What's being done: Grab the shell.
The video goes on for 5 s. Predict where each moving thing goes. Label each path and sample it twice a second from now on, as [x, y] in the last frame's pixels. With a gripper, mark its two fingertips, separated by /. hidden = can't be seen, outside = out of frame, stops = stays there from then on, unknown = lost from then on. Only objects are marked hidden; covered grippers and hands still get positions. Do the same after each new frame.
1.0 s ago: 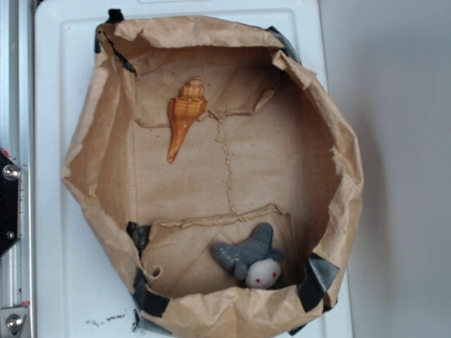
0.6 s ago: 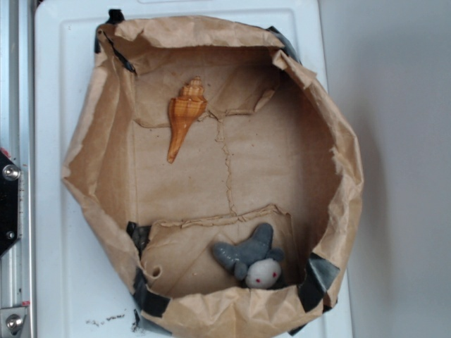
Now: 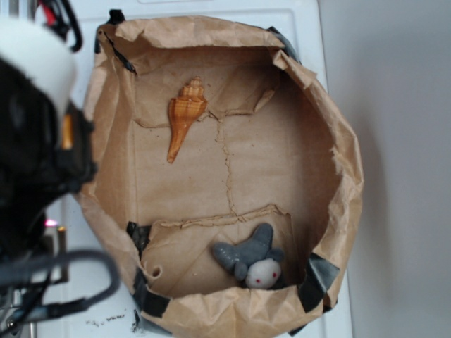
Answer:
orange spiral seashell: [185, 115] [185, 115] hidden hidden [185, 115] [185, 115] hidden [185, 115] [185, 115] [190, 117] [195, 122]
robot's right gripper: [107, 115]/[118, 222] [196, 90]/[232, 171] [221, 101]/[255, 185] [222, 99]/[257, 183] [245, 105]/[282, 168] [232, 94]/[270, 151] [204, 74]/[250, 124] [206, 72]/[255, 115] [220, 66]/[269, 104] [237, 74]/[278, 115] [238, 86]/[269, 120]

